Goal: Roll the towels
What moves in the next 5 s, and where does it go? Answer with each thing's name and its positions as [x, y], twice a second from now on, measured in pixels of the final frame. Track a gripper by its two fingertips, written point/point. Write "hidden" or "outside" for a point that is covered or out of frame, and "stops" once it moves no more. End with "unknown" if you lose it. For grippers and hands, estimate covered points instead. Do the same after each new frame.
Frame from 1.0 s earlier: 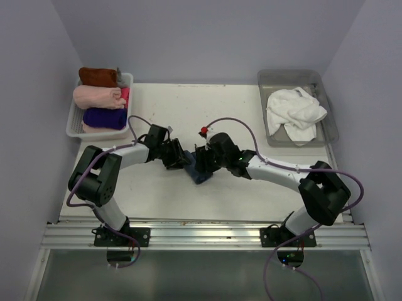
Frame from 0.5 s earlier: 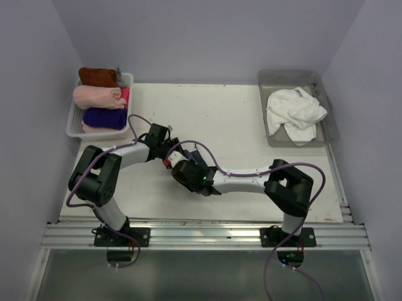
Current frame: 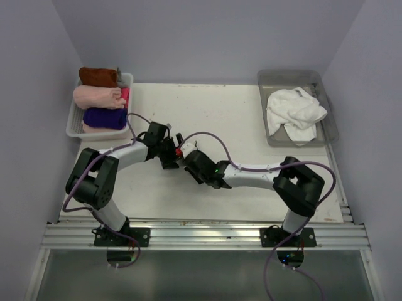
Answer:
rolled blue-grey towel: hidden [196, 166] [198, 165] [197, 164] [196, 163] [194, 162] [171, 121] [116, 90] [95, 77] [91, 75] [94, 80]
robot's left gripper: [179, 166]/[193, 158] [182, 165]/[196, 157] [186, 165]/[198, 158] [190, 167]/[199, 161] [196, 165]/[203, 162] [193, 164]/[197, 161] [172, 123]/[176, 120] [111, 89]/[113, 85] [94, 77]/[94, 73] [93, 81]/[93, 77] [97, 93]/[98, 83]
robot's right gripper: [198, 172]/[198, 172] [196, 173]/[197, 173] [201, 170]/[201, 170] [201, 169]/[201, 169] [200, 170]/[201, 170] [203, 164]/[208, 167] [220, 153]/[231, 153] [222, 159]/[234, 159] [221, 161]/[233, 161] stops

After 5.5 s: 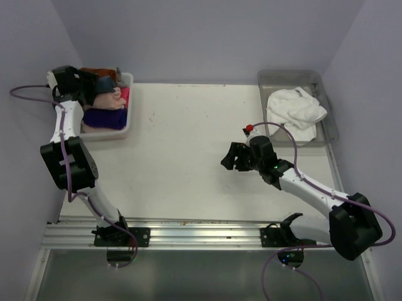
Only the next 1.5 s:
robot's left gripper: [95, 94]/[97, 76] [91, 86]/[95, 67] [90, 85]/[97, 67] [142, 87]/[162, 80]
robot's right gripper: [222, 162]/[233, 162] [222, 162]/[233, 162] [223, 162]/[235, 162] [240, 146]/[262, 146]

